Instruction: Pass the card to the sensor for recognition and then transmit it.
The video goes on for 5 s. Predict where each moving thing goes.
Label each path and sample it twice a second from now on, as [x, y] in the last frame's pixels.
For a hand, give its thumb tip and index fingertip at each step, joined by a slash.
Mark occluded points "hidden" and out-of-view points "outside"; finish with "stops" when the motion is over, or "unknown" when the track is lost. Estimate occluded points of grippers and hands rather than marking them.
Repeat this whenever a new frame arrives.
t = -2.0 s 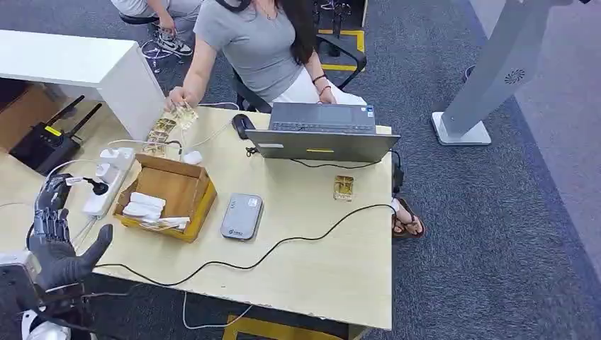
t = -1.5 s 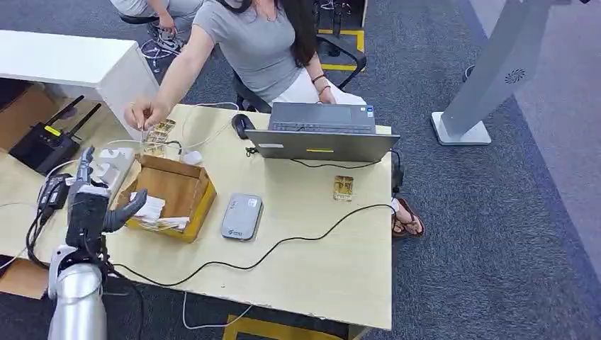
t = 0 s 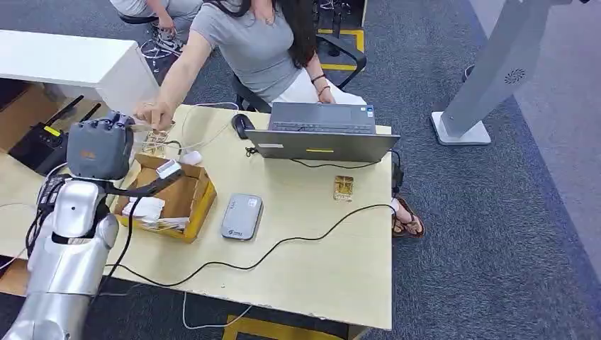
gold patterned card: [141, 128] [167, 156] [192, 185] [218, 213] [227, 211] [237, 207] [217, 150] [187, 95] [209, 117] [224, 154] [229, 156]
robot hand: [134, 131]/[130, 120] [160, 159]/[157, 147] [186, 187]/[184, 173] [212, 214]/[211, 200] [221, 212]/[222, 199] [230, 208]/[232, 194] [211, 152]/[210, 137] [179, 101]/[179, 77] [194, 133]/[195, 80] [205, 196]/[204, 142] [191, 238]/[190, 181]
human hand on the left: [154, 125]/[146, 123] [178, 130]/[171, 131] [202, 136]/[197, 138] [225, 141]/[223, 146] [226, 141]/[223, 146] [225, 140]/[222, 145] [220, 142]/[215, 148] [190, 100]/[183, 99] [205, 113]/[200, 120] [217, 144]/[212, 152] [217, 144]/[211, 153]

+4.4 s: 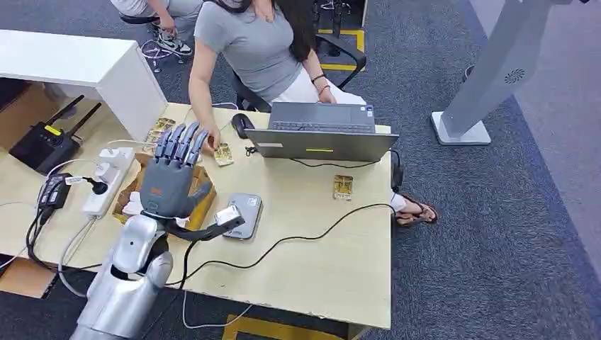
robot hand: [208, 185]/[206, 131] [195, 242]/[195, 186] [175, 220]/[171, 163] [182, 220]/[180, 165] [187, 220]/[186, 166] [195, 234]/[199, 179] [191, 253]/[195, 197] [175, 250]/[173, 196] [168, 248]/[163, 196] [163, 246]/[157, 197] [164, 239]/[157, 192]

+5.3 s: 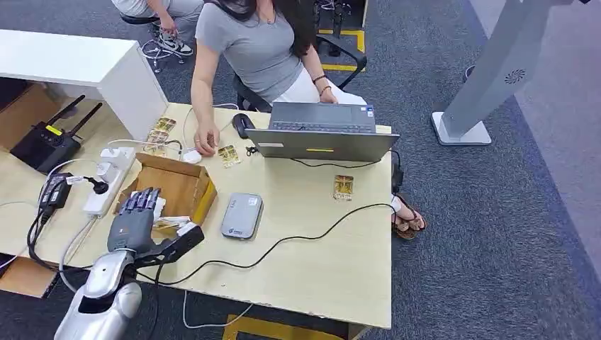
gold patterned card: [158, 224] [160, 224] [161, 224] [152, 144] [140, 53] [136, 56] [161, 136] [161, 138] hidden hidden [161, 138]
robot hand: [165, 234]/[158, 189] [164, 231]/[161, 200] [162, 228]/[163, 211] [153, 150]/[155, 131] [140, 60]/[139, 39] [133, 50]/[123, 24] [134, 54]/[111, 13] [134, 130]/[115, 72] [90, 223]/[28, 173] outside outside
human hand on the left: [217, 145]/[212, 154] [217, 145]/[212, 154] [217, 145]/[212, 154] [216, 144]/[213, 153] [201, 130]/[197, 139] [150, 92]/[140, 101] [134, 109]/[131, 130] [153, 137]/[142, 145] [164, 156]/[152, 160] [174, 156]/[160, 158] [207, 128]/[194, 141]

